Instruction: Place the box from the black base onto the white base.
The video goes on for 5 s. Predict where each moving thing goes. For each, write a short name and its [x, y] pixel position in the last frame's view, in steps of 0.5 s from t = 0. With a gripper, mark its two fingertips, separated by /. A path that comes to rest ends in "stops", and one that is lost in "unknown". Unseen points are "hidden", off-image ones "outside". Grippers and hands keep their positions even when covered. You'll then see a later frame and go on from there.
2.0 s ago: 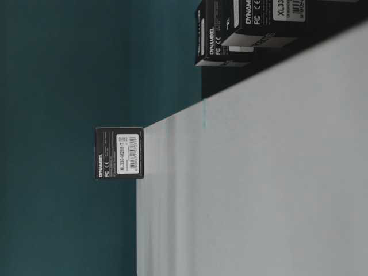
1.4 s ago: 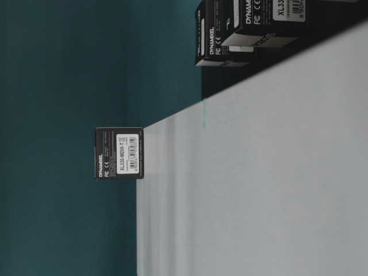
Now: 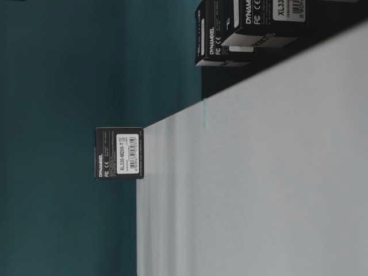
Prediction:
black Dynamixel box: [225, 33] [225, 33] [225, 33] [224, 34] [223, 38] [223, 38] [222, 39] [185, 39] [91, 63] [96, 99] [101, 136]
black robot gripper: outside outside [231, 0]/[215, 3] [237, 3]/[220, 17] [237, 19]/[219, 38] [237, 29]/[218, 47] [236, 41]/[219, 48] [197, 37]/[182, 45] [101, 62]/[93, 68] [107, 99]/[101, 103] [113, 137]/[110, 137]

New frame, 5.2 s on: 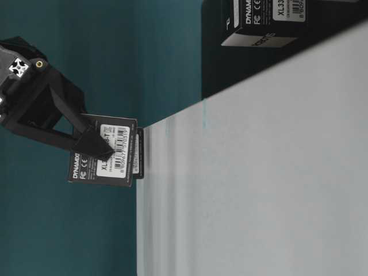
black Dynamixel box: [103, 150] [114, 154] [121, 156] stops
black robot gripper: [115, 152]/[113, 151] [126, 156]/[123, 155] [134, 157]/[130, 156] [127, 169]/[123, 164] [67, 148]/[70, 142] [24, 95]/[31, 89] outside outside outside outside outside

